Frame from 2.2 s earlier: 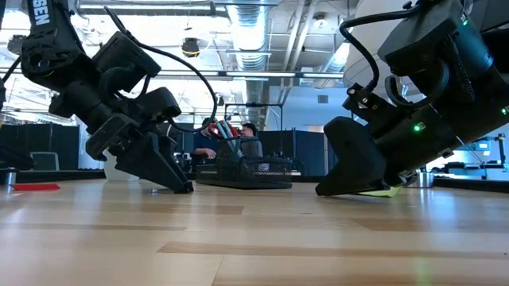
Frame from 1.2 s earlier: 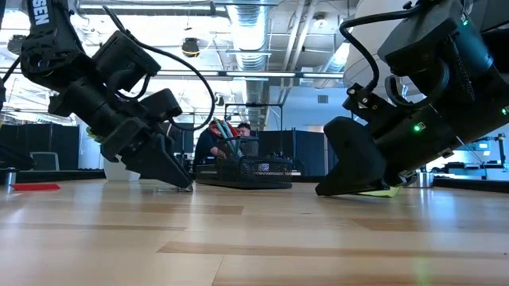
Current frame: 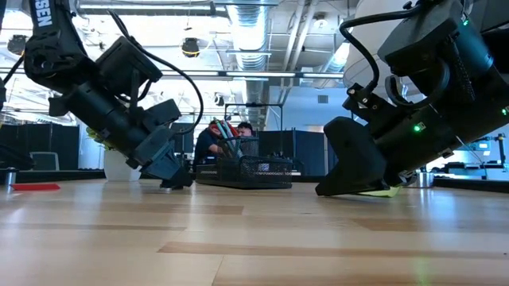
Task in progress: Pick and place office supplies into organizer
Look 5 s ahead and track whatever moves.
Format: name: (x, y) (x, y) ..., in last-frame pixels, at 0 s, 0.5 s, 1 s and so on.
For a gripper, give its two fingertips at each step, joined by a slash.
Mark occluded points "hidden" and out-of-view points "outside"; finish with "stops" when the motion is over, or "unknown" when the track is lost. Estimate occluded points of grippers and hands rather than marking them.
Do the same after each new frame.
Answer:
robot's left gripper: (186, 185)/(191, 186) (189, 185)/(190, 185) (199, 175)/(199, 175) (199, 173)/(200, 173) (230, 119)/(236, 114) (177, 13)/(182, 8) (140, 130)/(148, 123) (129, 138)/(136, 134) (113, 129)/(120, 126) (107, 132)/(113, 130) (107, 132)/(113, 130)
robot's right gripper: (319, 194)/(324, 194) (319, 194)/(323, 194) (319, 194)/(323, 194) (319, 194)/(323, 194) (319, 194)/(324, 194) (325, 197)/(329, 197) (321, 194)/(326, 195) (250, 149)/(255, 152) (151, 141)/(156, 142) (163, 150)/(174, 151) (161, 156)/(183, 160)

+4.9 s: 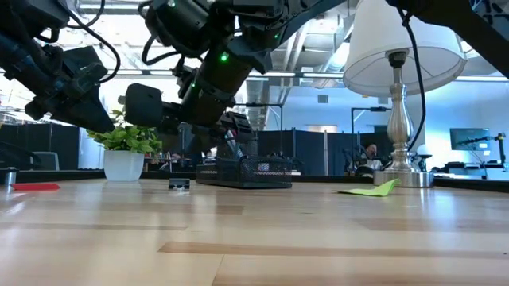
black binder clip: (179, 184) (179, 184) (179, 183) (181, 180) (182, 181) (182, 183) (183, 183) (184, 172) (205, 148) hidden hidden
robot's left gripper: (107, 132)/(113, 130) (106, 132)/(113, 130) (105, 133)/(112, 131) (103, 134)/(110, 133) (103, 135)/(109, 133) (102, 136)/(108, 134) (101, 137)/(107, 135) (101, 137)/(107, 135) (95, 139)/(102, 138) stops
robot's right gripper: (166, 151)/(186, 155) (164, 166)/(184, 167) (169, 168)/(188, 170) (174, 174)/(193, 176) (171, 178)/(192, 180) (173, 183)/(193, 185) (175, 182)/(190, 184) (164, 166)/(179, 168) (189, 140)/(203, 140) (210, 150)/(222, 149) (218, 154)/(231, 151)

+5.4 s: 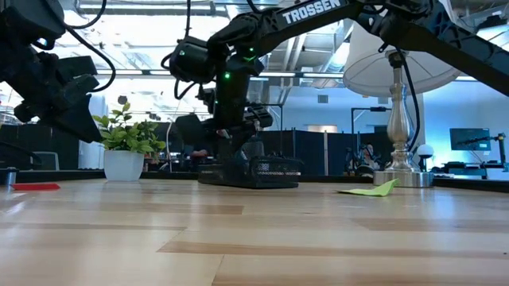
red eraser: (35, 187) (35, 187) (35, 187) (35, 187) (35, 187) (35, 187) (35, 187) (35, 187) (35, 187) (36, 187) (56, 187)
robot's left gripper: (93, 141)/(99, 141) (77, 164)/(83, 163) (68, 167)/(71, 164) (46, 166)/(47, 163) (49, 166)/(50, 163) (45, 175)/(47, 173) (34, 183)/(33, 183) (45, 179)/(44, 181) (48, 182)/(48, 184) (52, 191)/(54, 191) (86, 169)/(87, 169)
robot's right gripper: (215, 154)/(232, 151) (193, 146)/(211, 143) (178, 127)/(196, 122) (244, 86)/(259, 78) (316, 1)/(326, 1) (337, 60)/(347, 65) (334, 57)/(343, 62) (331, 58)/(340, 62) stops

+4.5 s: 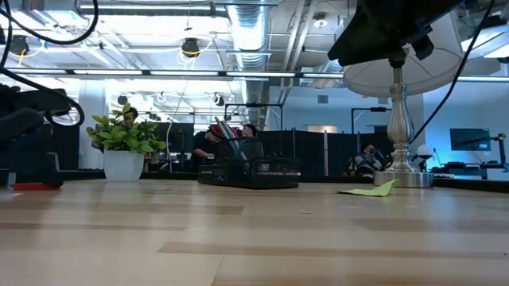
red eraser: (36, 187) (56, 187) (60, 188) (60, 188) (60, 188) (60, 188) (60, 188) (60, 188) (66, 187) (93, 187) (118, 187)
robot's left gripper: (52, 191)/(54, 191) (86, 169)/(87, 169) (114, 163)/(115, 163) (115, 157)/(118, 152) (150, 112)/(153, 102) (94, 149)/(96, 144) (57, 191)/(57, 191) (54, 152)/(54, 152) (32, 180)/(32, 180) (78, 185)/(78, 185) (173, 166)/(173, 166)

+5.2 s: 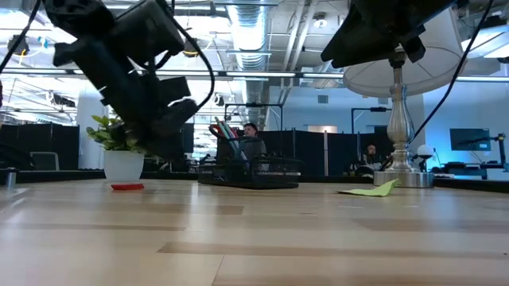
red eraser: (127, 187) (127, 187) (127, 187) (128, 187) (128, 186) (124, 184) (120, 183) (120, 182) (155, 162) (202, 152) (220, 158)
robot's left gripper: (185, 166)/(185, 166) (126, 149)/(126, 149) (126, 165)/(130, 165) (142, 158)/(153, 157) (132, 183)/(144, 185) (120, 186)/(131, 188) (115, 186)/(127, 187) (120, 187)/(126, 188) (163, 160)/(164, 160) (223, 152)/(224, 153) (223, 159)/(224, 159)
robot's right gripper: (323, 59)/(332, 65) (332, 51)/(340, 58) (324, 60)/(332, 66) (323, 61)/(331, 66) (323, 58)/(331, 63) (325, 55)/(333, 62) stops

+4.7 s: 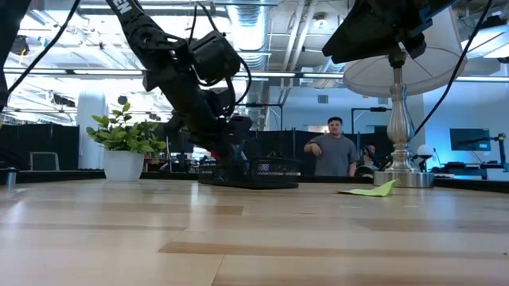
robot's left gripper: (225, 156)/(226, 156) (223, 162)/(224, 162) (219, 170)/(221, 171) (217, 170)/(225, 171) (217, 171)/(218, 171) (211, 156)/(212, 157) (212, 157)/(213, 157) (213, 157)/(215, 158) (214, 168)/(220, 170) (219, 152)/(224, 153) (213, 86)/(216, 89)
robot's right gripper: (324, 54)/(332, 60) (326, 53)/(333, 61) (325, 54)/(333, 61) (325, 55)/(332, 61) (325, 55)/(332, 61) (325, 55)/(332, 61) (325, 55)/(332, 62) (325, 55)/(332, 62) (325, 56)/(332, 63) (325, 56)/(332, 63) (344, 106)/(352, 113)

